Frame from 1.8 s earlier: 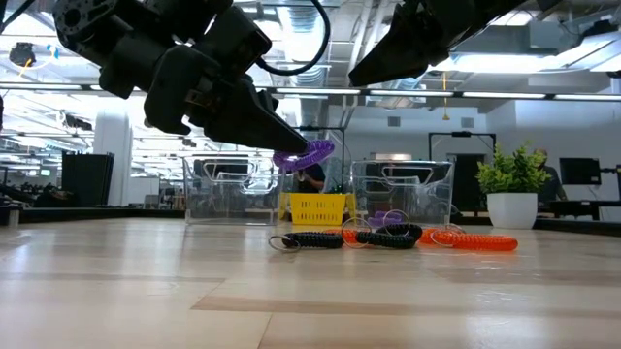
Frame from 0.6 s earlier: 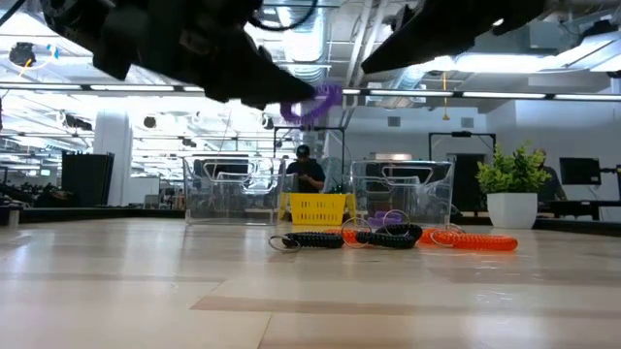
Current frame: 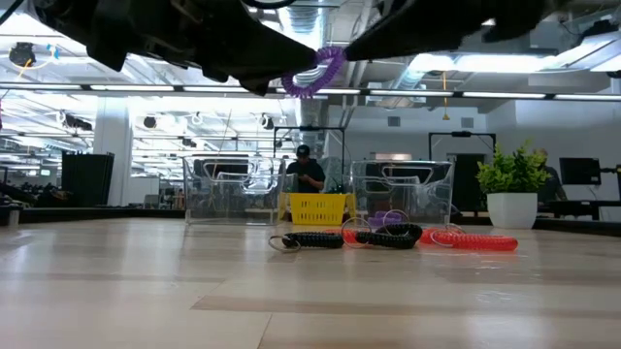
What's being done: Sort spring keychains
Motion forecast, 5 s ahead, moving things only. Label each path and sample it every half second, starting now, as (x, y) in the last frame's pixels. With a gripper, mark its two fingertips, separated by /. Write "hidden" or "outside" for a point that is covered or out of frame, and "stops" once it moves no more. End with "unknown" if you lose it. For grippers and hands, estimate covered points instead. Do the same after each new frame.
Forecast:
purple spring keychain: (312, 73) (311, 71) (311, 74) (314, 81) (328, 91) (381, 104) (392, 157) (394, 196) (396, 216) stops
robot's left gripper: (314, 59)/(313, 57) (314, 61)/(313, 59) (314, 61)/(313, 59) (315, 61)/(312, 58) (319, 77)/(317, 70) (311, 101)/(314, 98) (310, 110)/(312, 106) (310, 111)/(312, 107) (310, 111)/(311, 108) (303, 128)/(303, 126) (300, 169)/(296, 167)
robot's right gripper: (353, 57)/(346, 58) (332, 63)/(328, 61) (332, 62)/(330, 61) (330, 64)/(329, 63) (337, 80)/(337, 80) (395, 84)/(396, 84) (399, 149)/(399, 149) (393, 169)/(395, 169) (390, 168)/(396, 168) (393, 123)/(397, 124) (441, 89)/(438, 94)

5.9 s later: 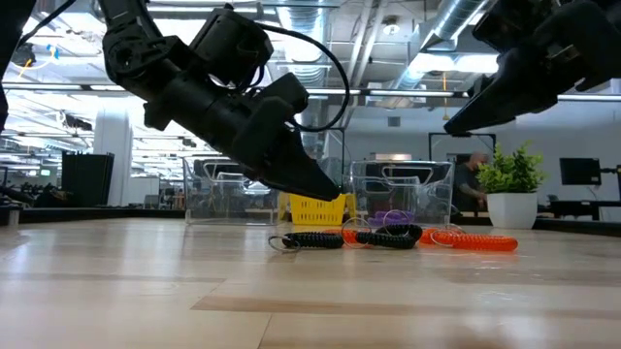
orange spring keychain: (349, 237) (349, 237) (349, 236) (349, 236) (347, 232) (343, 203) (324, 156) (274, 132) (244, 123) (244, 135) (239, 164)
robot's left gripper: (332, 194)/(336, 193) (330, 195)/(336, 194) (351, 239)/(359, 243) (347, 243)/(352, 245) (351, 235)/(352, 235) (365, 190)/(365, 189) (332, 127)/(332, 126) (264, 103)/(265, 103) (248, 114)/(249, 114) (248, 126)/(250, 126) (242, 136)/(244, 136)
robot's right gripper: (453, 126)/(447, 130) (456, 123)/(449, 127) (456, 124)/(449, 128) (456, 124)/(449, 128) (456, 124)/(449, 128) (458, 125)/(450, 129) (458, 124)/(450, 128) (455, 122)/(448, 126) (451, 114)/(444, 119) stops

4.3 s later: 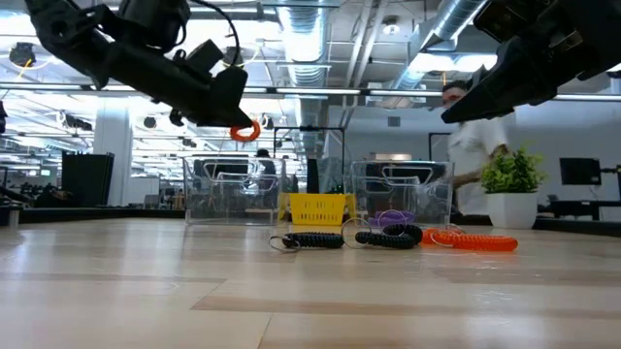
orange spring keychain: (244, 131) (243, 141) (234, 199) (232, 213) (230, 215) stops
orange spring keychain: (440, 237) (440, 237) (440, 237) (440, 237) (440, 237) (440, 237) (441, 237) (421, 177) (422, 151) (421, 144) (418, 140)
robot's left gripper: (248, 123)/(250, 123) (245, 133)/(246, 132) (242, 145)/(245, 145) (244, 161)/(249, 161) (257, 113)/(262, 113) (256, 130)/(258, 129) (258, 146)/(260, 145) stops
robot's right gripper: (451, 114)/(444, 119) (451, 114)/(444, 118) (450, 114)/(444, 118) (457, 118)/(449, 123) (460, 164)/(454, 166) (436, 221)/(434, 219) (438, 242)/(438, 242) (419, 176)/(419, 176) (419, 145)/(419, 145) (418, 143)/(417, 143) (416, 141)/(416, 141)

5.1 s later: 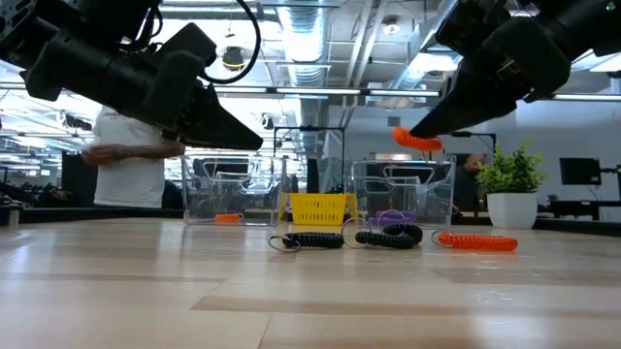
orange spring keychain: (417, 140) (356, 92) (290, 101) (253, 145) (246, 196) (243, 216) stops
orange spring keychain: (475, 241) (475, 241) (475, 241) (475, 241) (475, 241) (475, 241) (475, 241) (472, 241) (467, 240) (425, 166) (366, 77)
robot's left gripper: (259, 144)/(261, 143) (261, 140)/(263, 139) (262, 141)/(262, 138) (261, 141)/(261, 138) (261, 142)/(260, 139) (261, 143)/(260, 140) (261, 142)/(261, 139) (263, 142)/(262, 139) (263, 142)/(262, 139) (263, 141)/(263, 138) (278, 94)/(278, 89)
robot's right gripper: (413, 136)/(413, 137) (359, 91)/(360, 91) (286, 98)/(286, 98) (260, 138)/(263, 139) (283, 122)/(287, 125) (367, 63)/(364, 71) (457, 120)/(445, 128) (490, 233)/(476, 233) (488, 256)/(480, 254) (454, 186)/(453, 186) (369, 28)/(369, 28)

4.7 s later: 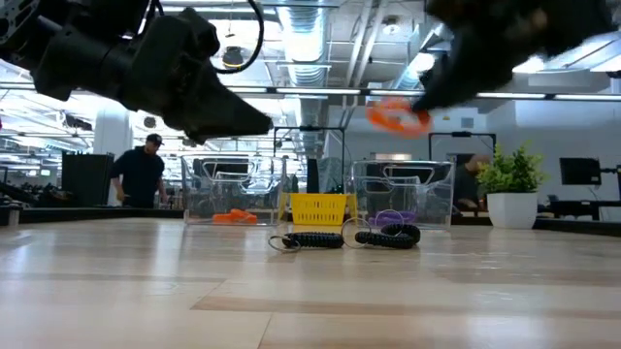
orange spring keychain: (399, 117) (344, 50) (300, 12) (284, 18) (285, 36) (274, 71) (247, 121) (256, 182) (262, 219) stops
robot's left gripper: (268, 128)/(268, 123) (282, 71)/(280, 66) (292, 32)/(288, 26) (290, 25)/(284, 18) (291, 34)/(290, 33) (277, 71)/(277, 70) (243, 125)/(243, 125) (234, 164)/(238, 164) (242, 137)/(247, 135) (256, 107)/(257, 100) (275, 131)/(275, 125)
robot's right gripper: (413, 112)/(413, 113) outside (309, 3)/(308, 4) (301, 13)/(300, 13) (304, 18)/(300, 26) outside/(323, 17) (363, 52)/(355, 66) (375, 73)/(366, 85) (400, 147)/(390, 153) (391, 202)/(382, 204) (394, 199)/(384, 200)

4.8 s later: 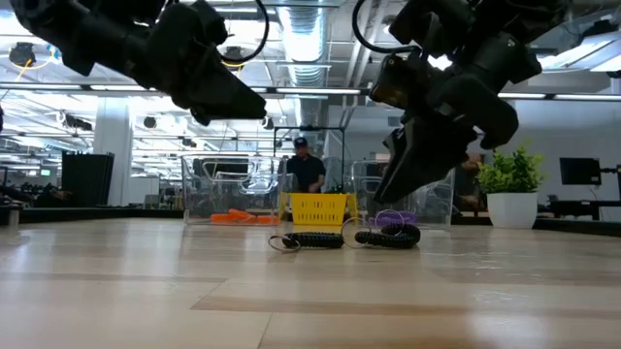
black spring keychain: (399, 232) (397, 231) (395, 231) (398, 220) (329, 155) (321, 132) (322, 157) (319, 176) hidden hidden hidden
robot's left gripper: (265, 113)/(264, 107) (283, 144)/(284, 139) (284, 140)/(285, 135) (285, 140)/(285, 134) (283, 139)/(284, 132) (281, 138)/(281, 131) (279, 143)/(279, 137) (282, 147)/(283, 142) (281, 148)/(282, 142) (275, 168)/(276, 161) (302, 203)/(305, 194)
robot's right gripper: (387, 200)/(379, 201) (399, 198)/(388, 199) (389, 237)/(381, 235) (375, 225)/(374, 224) (312, 155)/(312, 155) (306, 129)/(306, 129) (312, 153)/(313, 153) (309, 159)/(310, 161) (313, 153)/(317, 157) (339, 137)/(335, 143) (382, 205)/(373, 207)

